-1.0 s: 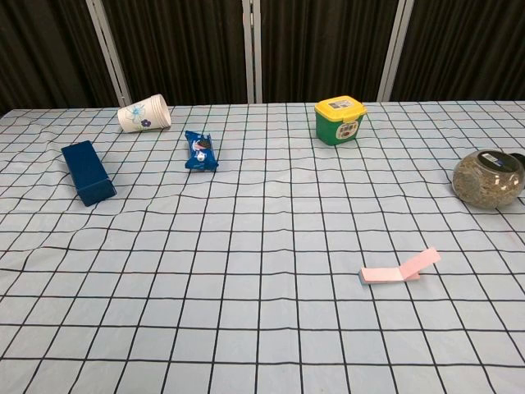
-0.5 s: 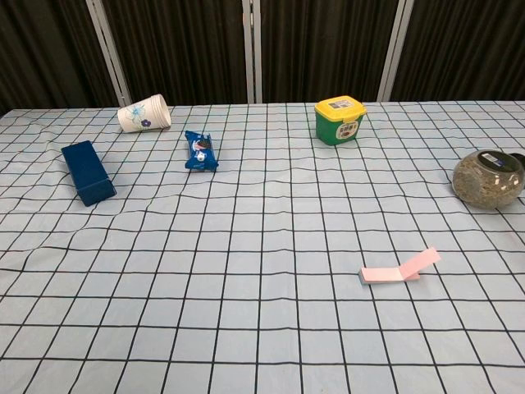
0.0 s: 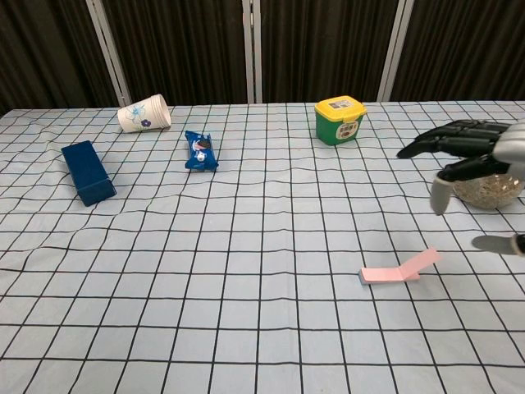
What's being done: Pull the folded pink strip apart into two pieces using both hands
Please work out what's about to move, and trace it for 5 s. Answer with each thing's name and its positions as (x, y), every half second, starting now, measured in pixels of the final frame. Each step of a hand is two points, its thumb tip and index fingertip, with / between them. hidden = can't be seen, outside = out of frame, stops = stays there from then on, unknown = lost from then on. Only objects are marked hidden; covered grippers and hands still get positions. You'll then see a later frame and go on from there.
pink and blue sticky note pad: (389, 276) (389, 276) (389, 276) (389, 276) (389, 276) (389, 276) (389, 276) (389, 276) (391, 275) (395, 273) (377, 249)
pink paper strip: (418, 263) (418, 263) (418, 263) (418, 263) (418, 263) (418, 263) (418, 263) (418, 263) (417, 264) (413, 259) (382, 216)
right robot hand: (473, 242)/(439, 213) (414, 265)/(386, 253) (418, 260)/(392, 250) (429, 262)/(403, 253) (453, 252)/(427, 244) (462, 255)/(433, 247) (448, 263)/(422, 254) (439, 262)/(420, 258) (430, 259)/(421, 259) (419, 250)/(415, 250) (383, 201)/(379, 203)

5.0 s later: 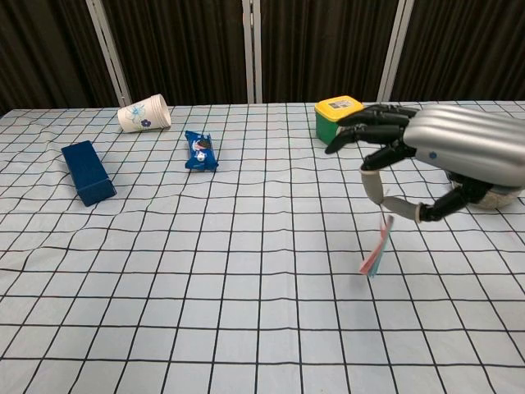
pink and blue sticky note pad: (377, 249) (302, 171) (268, 146) (248, 145) (243, 146) (235, 148) (234, 147) (233, 146) (231, 140) (207, 150) (148, 155)
pink paper strip: (382, 216) (311, 130) (280, 107) (260, 103) (252, 104) (242, 104) (242, 103) (243, 104) (247, 99) (284, 86) (374, 90)
left robot hand: outside (15, 189)/(57, 117) (118, 186)/(148, 137) (186, 185)/(206, 146) (208, 178)/(219, 147) (221, 172)/(224, 149) (224, 169)/(224, 151) (225, 166)/(223, 151) (221, 162)/(219, 148) (198, 166)/(195, 154) (141, 167)/(139, 156)
right robot hand: (383, 201)/(379, 203) (313, 112)/(308, 114) (281, 91)/(276, 93) (259, 88)/(255, 90) (250, 88)/(247, 90) (239, 89)/(235, 90) (238, 89)/(234, 90) (242, 89)/(238, 90) (249, 85)/(244, 87) (285, 62)/(281, 66) (376, 71)/(372, 74)

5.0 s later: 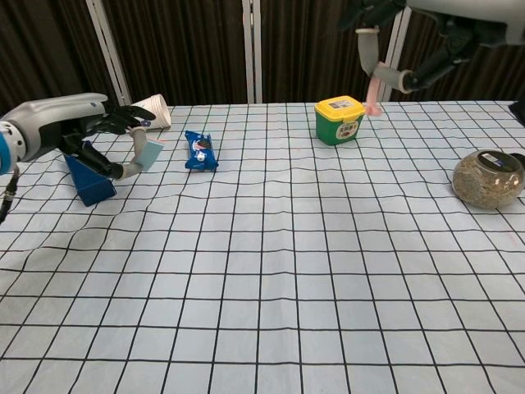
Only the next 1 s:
pink and blue sticky note pad: (148, 155) (151, 240) (153, 240)
pink paper strip: (374, 90) (402, 209) (399, 233)
left robot hand: (141, 167)/(139, 156) (86, 190)/(110, 105) outside
right robot hand: (376, 71)/(372, 74) (435, 195)/(381, 120) (477, 5)/(463, 0)

